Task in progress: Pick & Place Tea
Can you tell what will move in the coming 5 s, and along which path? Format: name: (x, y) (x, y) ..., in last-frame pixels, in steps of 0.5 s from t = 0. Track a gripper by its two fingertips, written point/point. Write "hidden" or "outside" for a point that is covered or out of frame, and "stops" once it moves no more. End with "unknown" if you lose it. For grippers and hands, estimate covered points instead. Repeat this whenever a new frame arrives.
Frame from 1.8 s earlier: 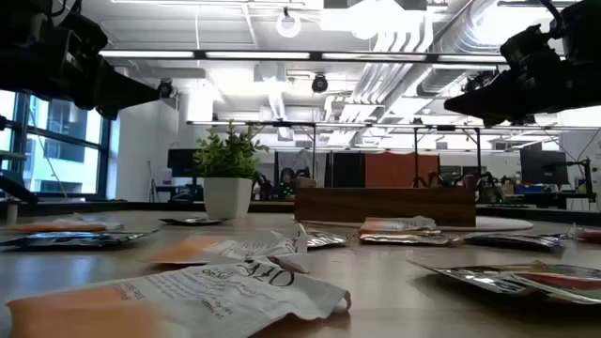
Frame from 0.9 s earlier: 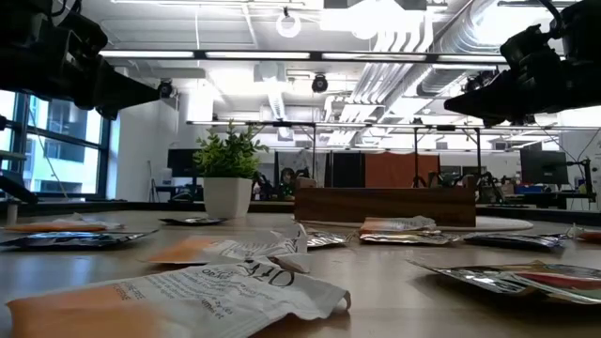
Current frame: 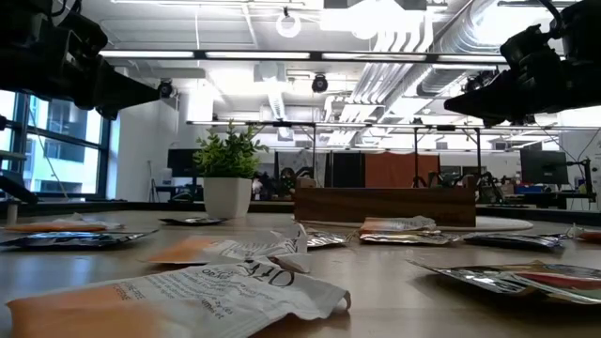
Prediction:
white and orange tea packet: (595, 234) (595, 234) (595, 234) (595, 234) (595, 234) (595, 234) (595, 234) (594, 234) (587, 230) (476, 172) (402, 146)
robot's left gripper: (159, 99)/(159, 98) (159, 99)/(159, 98) (159, 99)/(159, 98) (159, 99)/(159, 98) (161, 91)/(160, 90) (162, 78)/(162, 77) (164, 79)/(162, 72) (165, 67)/(162, 58) stops
robot's right gripper: (444, 106)/(443, 107) (444, 106)/(443, 107) (444, 106)/(443, 107) (442, 94)/(442, 95) (441, 94)/(441, 95) (438, 47)/(430, 57) (502, 107)/(478, 120) outside/(558, 218) (583, 248)/(565, 247) (422, 136)/(422, 136) (411, 162)/(411, 162)

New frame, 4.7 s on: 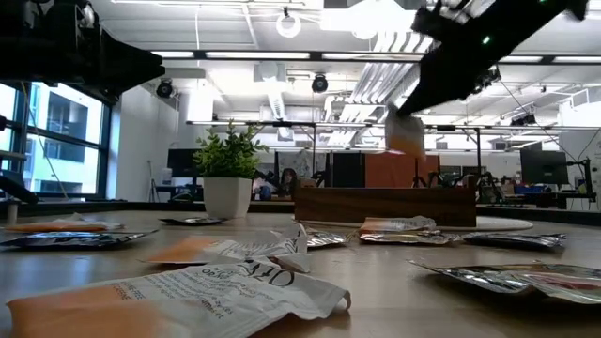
white and orange tea packet: (405, 134) (401, 154) (396, 175) (387, 183) (382, 191) (382, 193) (382, 193) (381, 194) (376, 194) stops
white and orange tea packet: (398, 225) (398, 225) (398, 225) (398, 225) (398, 225) (398, 225) (398, 225) (396, 226) (392, 226) (402, 220) (371, 190)
robot's left gripper: (165, 68)/(162, 58) (165, 69)/(162, 58) (165, 71)/(163, 61) (165, 72)/(163, 62) (165, 73)/(163, 63) (165, 73)/(163, 63) (165, 72)/(162, 60) (165, 77)/(162, 66) (165, 81)/(162, 71) (165, 82)/(164, 72) (165, 77)/(164, 67)
robot's right gripper: (397, 120)/(397, 120) (424, 172)/(424, 172) (390, 169)/(390, 169) (372, 172)/(372, 172) (372, 179)/(376, 178) (375, 149)/(379, 157) (418, 197)/(433, 204) (427, 224)/(445, 228) (418, 229)/(428, 232) (417, 207)/(418, 207) (378, 165)/(378, 165)

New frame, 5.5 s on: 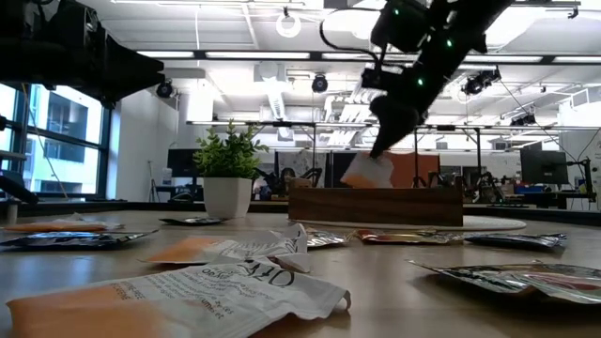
white and orange tea packet: (367, 175) (377, 178) (373, 197) stops
white and orange tea packet: (66, 225) (66, 225) (66, 225) (66, 225) (66, 225) (66, 225) (65, 225) (139, 186) (232, 137) (269, 118) (265, 121)
robot's left gripper: (165, 75)/(164, 65) (165, 75)/(164, 64) (165, 78)/(164, 66) (140, 125)/(134, 118) (101, 198)/(91, 193) (82, 219)/(69, 213) (83, 226)/(74, 224) (110, 213)/(109, 212) (236, 106)/(236, 106) (267, 86)/(267, 86) (264, 91)/(265, 91)
robot's right gripper: (371, 155)/(371, 155) (377, 152)/(377, 152) (366, 149)/(368, 147) (321, 108)/(324, 111) (321, 105)/(324, 108) (323, 108)/(326, 110) (323, 108)/(326, 110) (323, 108)/(326, 110) (319, 104)/(324, 109) (287, 94)/(290, 100) (286, 88)/(288, 92)

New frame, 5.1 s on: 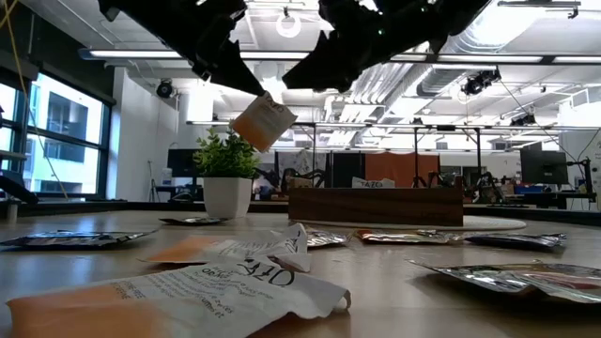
white and orange tea packet: (264, 122) (265, 119) (269, 111) (270, 111) (292, 127) (329, 151) (365, 174) (372, 186) stops
robot's left gripper: (265, 91)/(265, 91) (271, 83)/(271, 83) (272, 81)/(272, 80) (273, 78)/(273, 78) (263, 93)/(264, 93) (257, 94)/(262, 95) (257, 94)/(262, 95) (256, 94)/(261, 95) (256, 111)/(251, 100) (213, 192)/(194, 178) (234, 231)/(221, 221)
robot's right gripper: (283, 82)/(285, 86) (288, 104)/(290, 107) (287, 104)/(289, 106) (288, 113)/(289, 114) (304, 135)/(304, 135) (393, 151)/(393, 151) (384, 165)/(384, 165) (383, 173)/(385, 175) (343, 124)/(344, 130) (343, 97)/(343, 107) (335, 67)/(336, 80)

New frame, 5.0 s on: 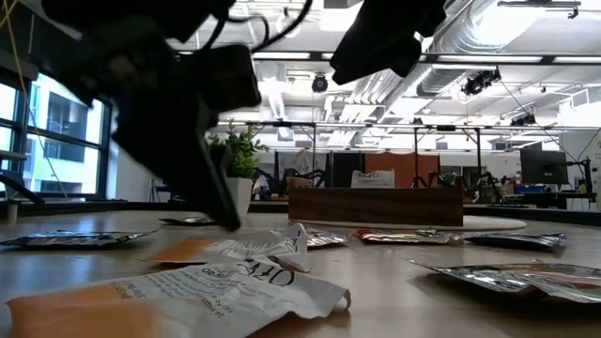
white and orange tea packet: (233, 250) (235, 240) (245, 242) (256, 250) (276, 242) (314, 217) (351, 193) (365, 111) (377, 155) (378, 182) (372, 184)
robot's left gripper: (234, 231)/(221, 221) (231, 266)/(222, 263) (227, 240)/(227, 240) (235, 218)/(235, 218) (232, 217)/(232, 217) (233, 216)/(233, 216) (242, 212)/(242, 212) (256, 206)/(256, 206) (272, 202)/(272, 202) (271, 206)/(271, 206) (268, 207)/(268, 207)
robot's right gripper: (335, 67)/(336, 80) (339, 63)/(340, 78) (338, 63)/(339, 78) (329, 105)/(333, 119) (297, 222)/(307, 228) (295, 249)/(303, 254) (340, 182)/(340, 182) (360, 91)/(360, 91) (367, 132)/(367, 132) (365, 163)/(364, 163) (356, 157)/(349, 150)

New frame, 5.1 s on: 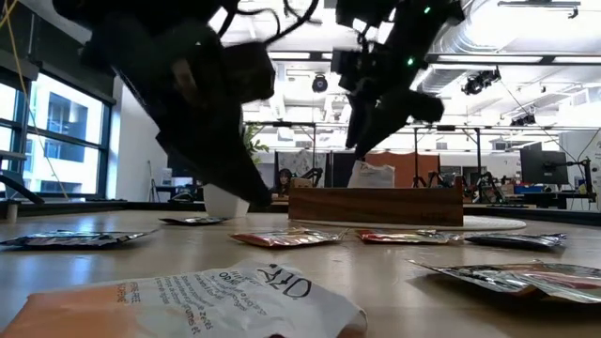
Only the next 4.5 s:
white and orange tea packet: (188, 309) (188, 309) (188, 309) (199, 297) (254, 240) (310, 183) (347, 153) (357, 163) (367, 173) (373, 179)
robot's left gripper: (268, 202)/(268, 202) (254, 171)/(231, 141) (262, 240)/(246, 227) (267, 288)/(253, 288) (229, 328)/(227, 329) (316, 171)/(316, 171) (356, 90)/(356, 90) (363, 134)/(363, 134) (361, 143)/(363, 142) (355, 122)/(364, 117)
robot's right gripper: (357, 154)/(348, 147) (362, 99)/(348, 98) (360, 49)/(344, 57) (358, 49)/(345, 57) (359, 52)/(346, 58) (361, 60)/(351, 64) (395, 33)/(395, 31) (402, 31)/(403, 29) (401, 44)/(400, 44) (400, 49)/(400, 53)

